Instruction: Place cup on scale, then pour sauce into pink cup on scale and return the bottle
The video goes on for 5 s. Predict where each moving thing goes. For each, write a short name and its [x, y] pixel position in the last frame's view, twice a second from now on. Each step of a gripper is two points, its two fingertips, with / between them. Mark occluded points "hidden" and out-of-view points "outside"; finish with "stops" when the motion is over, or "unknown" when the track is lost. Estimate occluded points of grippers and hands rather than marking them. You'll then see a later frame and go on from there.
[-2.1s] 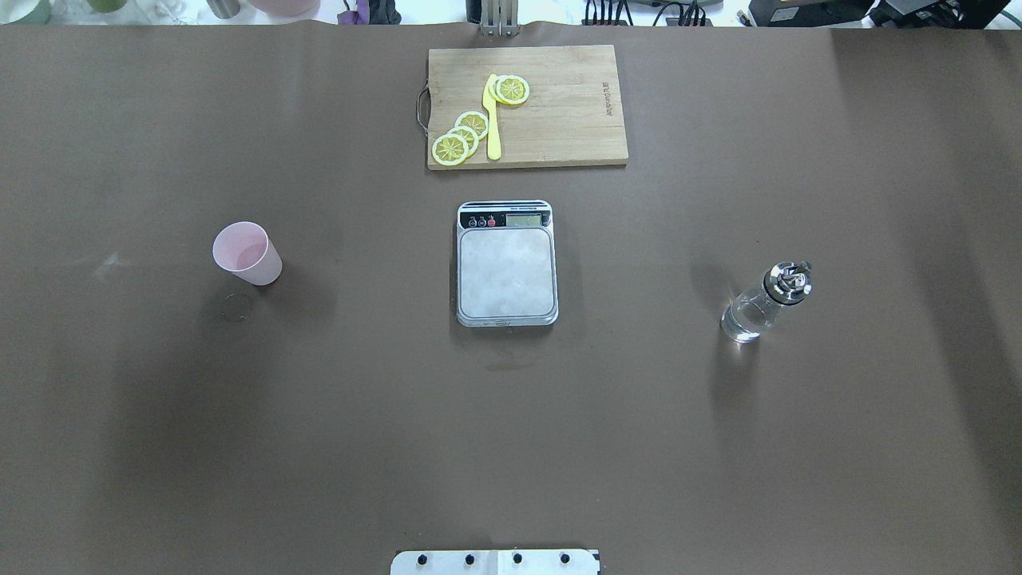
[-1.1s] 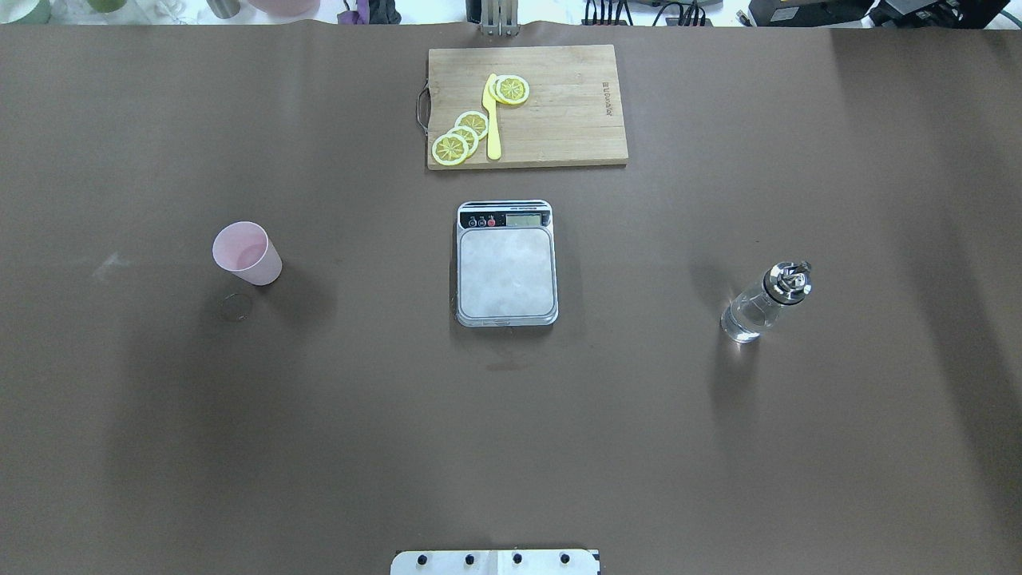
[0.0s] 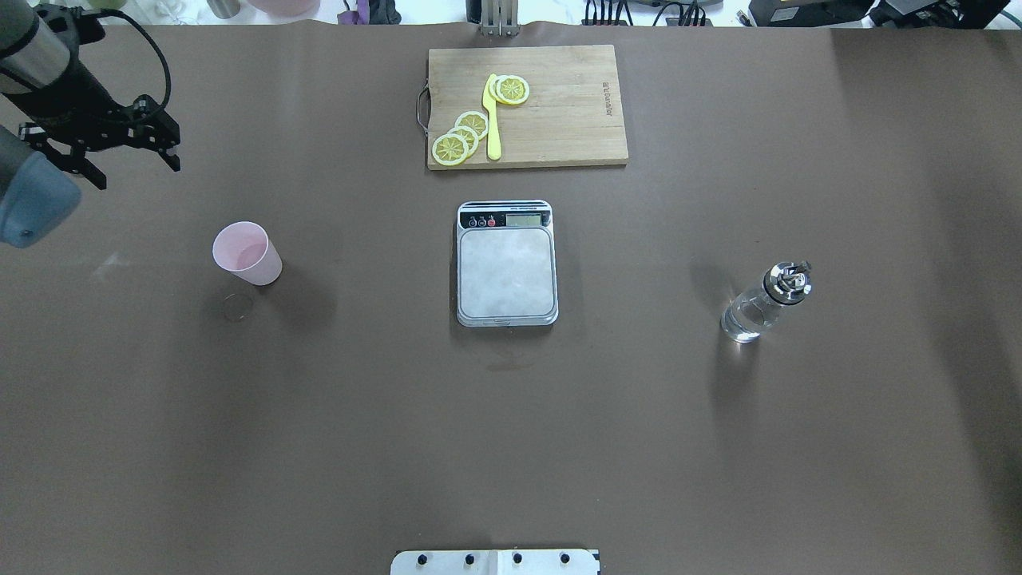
pink plastic cup: [248, 254] [248, 254] [248, 254] [248, 254] [248, 254] [248, 254] [248, 254] [248, 254] [250, 253] [263, 244] [290, 229]
robot's left gripper: [103, 182]/[172, 166] [163, 214]/[228, 197] [172, 226]/[235, 210] [176, 238]/[234, 224] [185, 245]/[234, 234] [193, 253]/[240, 243] [201, 255]/[245, 246] [211, 259]/[247, 253] [217, 258]/[246, 254] [236, 255]/[238, 255] [259, 231]/[261, 231]
robot's right gripper: outside outside outside outside [972, 317]/[996, 281] [922, 317]/[944, 284] [887, 312]/[907, 277] [846, 315]/[867, 278] [810, 322]/[832, 283] [794, 327]/[815, 284] [786, 331]/[807, 284]

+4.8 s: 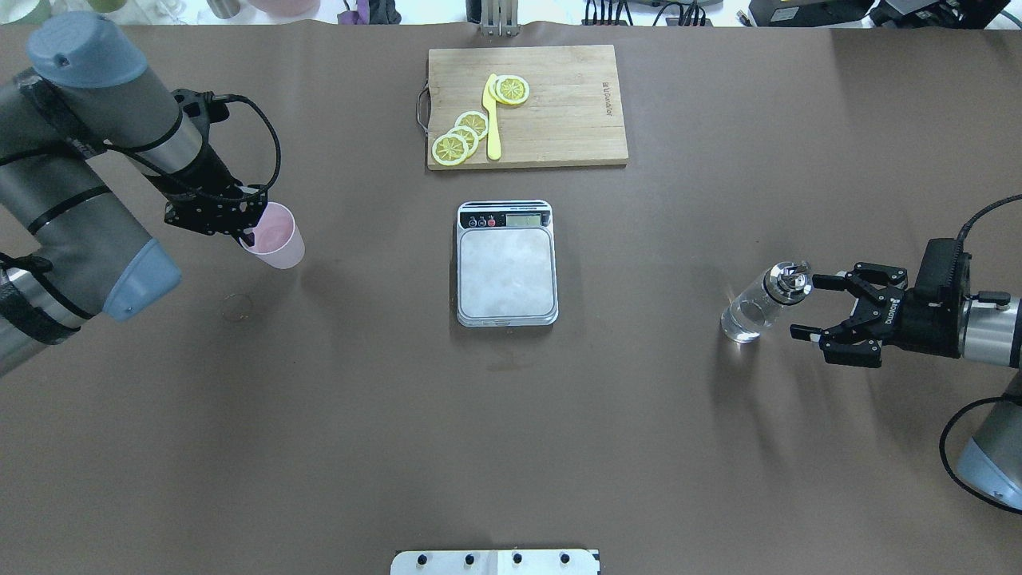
pink plastic cup: [273, 235] [325, 217] [376, 200] [427, 187] [474, 201] [505, 215] [516, 227] [526, 237] stops
clear glass bottle with metal spout: [765, 303] [765, 303] [765, 303] [765, 303] [765, 303] [765, 303] [765, 303] [765, 302] [766, 295] [760, 276] [750, 244]
robot's left gripper: [249, 241]/[251, 240] [281, 216]/[283, 215] [328, 197]/[330, 196] [403, 199]/[404, 198] [457, 219]/[458, 219] [480, 221]/[482, 220] [492, 232]/[494, 231] [501, 247]/[502, 246] [502, 249]/[504, 248] [481, 256]/[522, 233] [449, 244]/[509, 214]
robot's right gripper: [790, 329]/[811, 283] [778, 340]/[800, 294] [768, 349]/[788, 302] [753, 343]/[773, 296] [753, 339]/[773, 291] [761, 329]/[782, 282] [750, 319]/[772, 272] [746, 315]/[766, 270] [745, 303]/[761, 271] [743, 282]/[760, 251] [724, 253]/[744, 220]

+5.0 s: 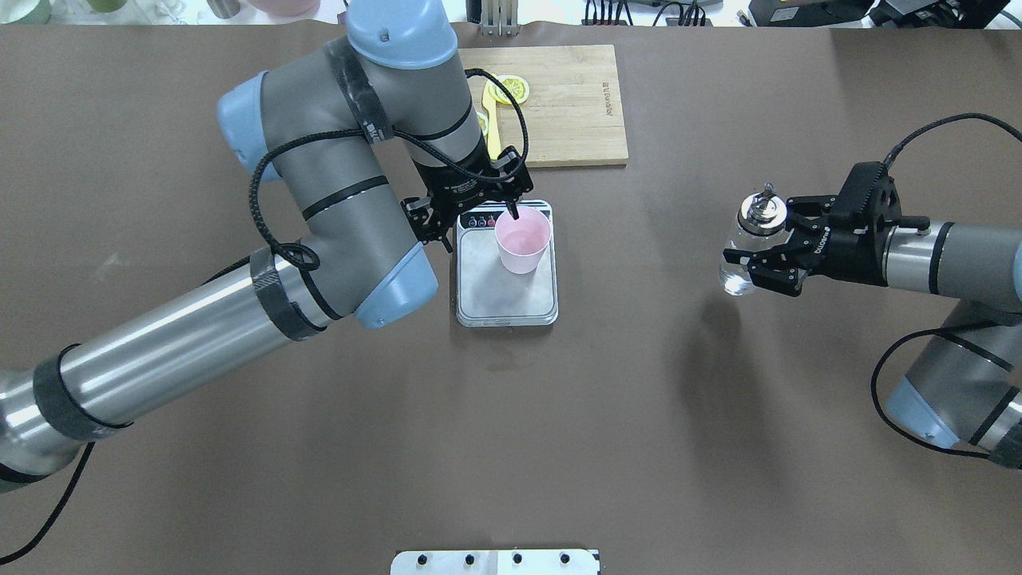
clear glass bottle with metal spout: [751, 244] [723, 226] [688, 217] [666, 220] [654, 222] [649, 228] [642, 235] [629, 238] [619, 239] stops
robot's left gripper: [452, 244]/[511, 215] [349, 216]/[416, 198] [211, 160]/[288, 157] [89, 108]/[170, 115] outside/[41, 111] outside outside outside outside outside outside
robot's right gripper: [725, 254]/[745, 221] [695, 236]/[716, 203] [661, 232]/[686, 197] [637, 235]/[664, 198] [626, 233]/[653, 195] [625, 242]/[652, 204] [623, 250]/[650, 212] [614, 254]/[639, 216] [606, 263]/[629, 224] [602, 275]/[623, 235] [600, 276]/[618, 236]

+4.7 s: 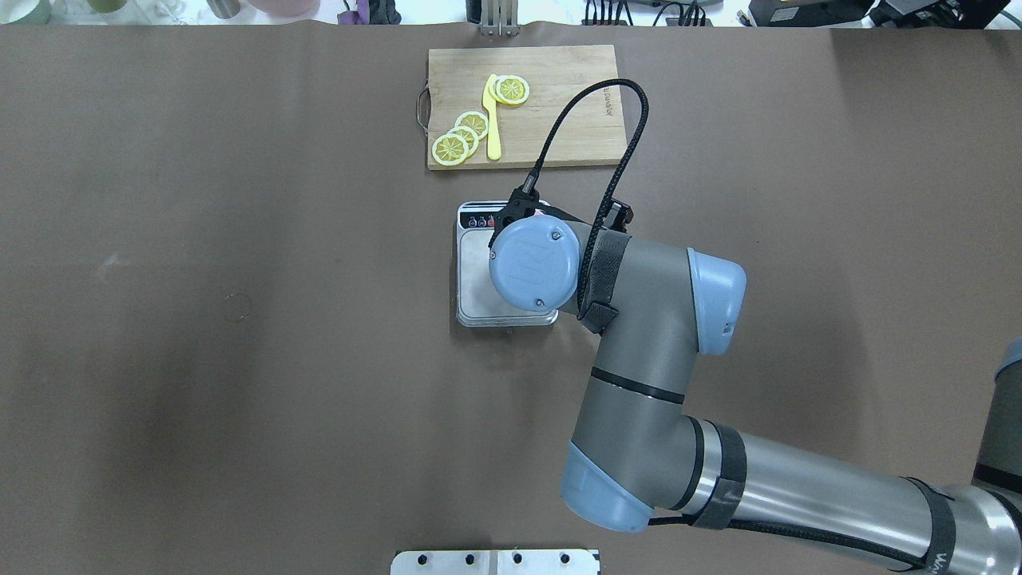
clear glass bottle with metal spout: [613, 241] [615, 240] [616, 238] [618, 237] [621, 239] [627, 242] [629, 248] stops
robot's right gripper: [599, 277]/[619, 237] [603, 274]/[619, 232] [613, 265]/[628, 221] [624, 253]/[638, 210] [625, 253]/[638, 209] [622, 263]/[633, 219] stops

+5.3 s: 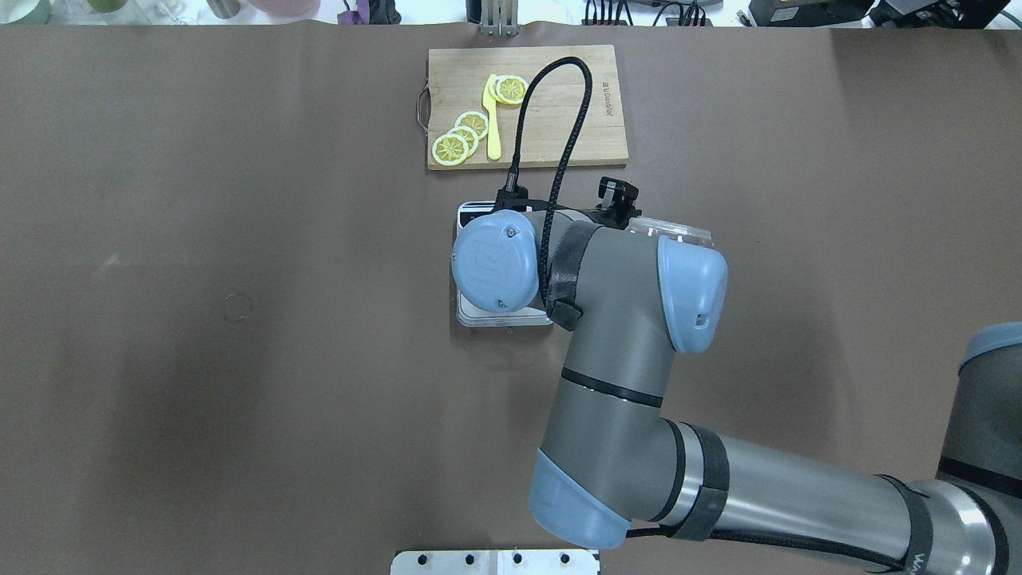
clear glass bottle with metal spout: [634, 241] [633, 222] [670, 204] [713, 187] [756, 171] [797, 174] [838, 174] [867, 179] [884, 196] [895, 209] [901, 213]
robot's right gripper: [622, 262]/[634, 216] [623, 244]/[640, 198] [642, 216]/[666, 171] [679, 195]/[705, 153] [728, 188]/[753, 148] [773, 185]/[796, 151] [821, 178]/[844, 148] [842, 186]/[862, 160] [860, 201]/[878, 177] [876, 219]/[893, 195] [880, 218]/[899, 193]

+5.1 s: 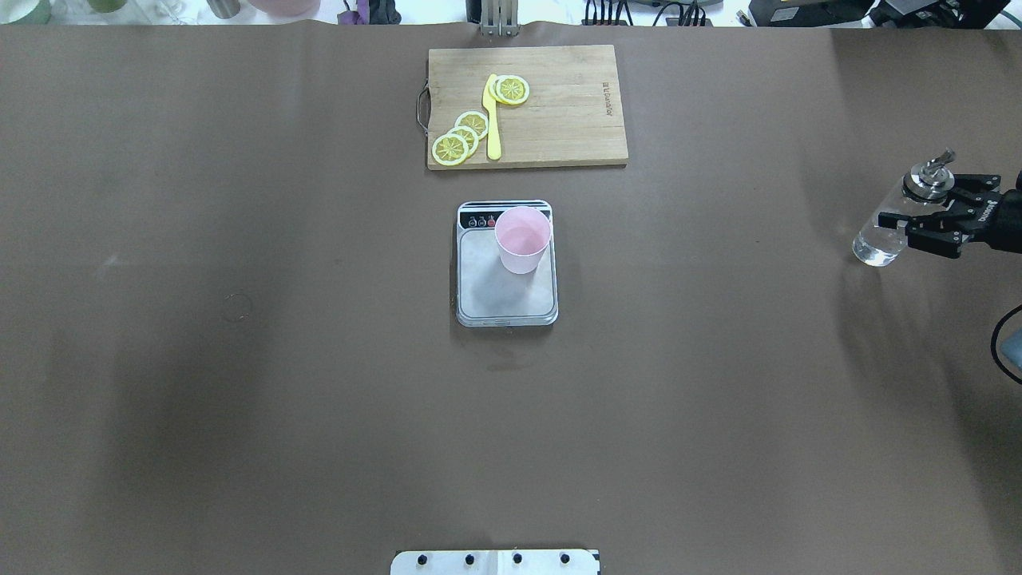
clear glass bottle with metal spout: [902, 214] [895, 211] [886, 209] [874, 213] [864, 219] [854, 226] [845, 232] [845, 235] stops
robot's right gripper: [879, 218]/[898, 192] [873, 216]/[893, 189] [863, 215]/[883, 187] [850, 218]/[870, 189] [843, 220]/[863, 190] [829, 234]/[846, 204] [823, 240]/[841, 209] [823, 241]/[840, 211] [825, 245]/[843, 212] [832, 254]/[855, 211] [853, 263]/[874, 220]

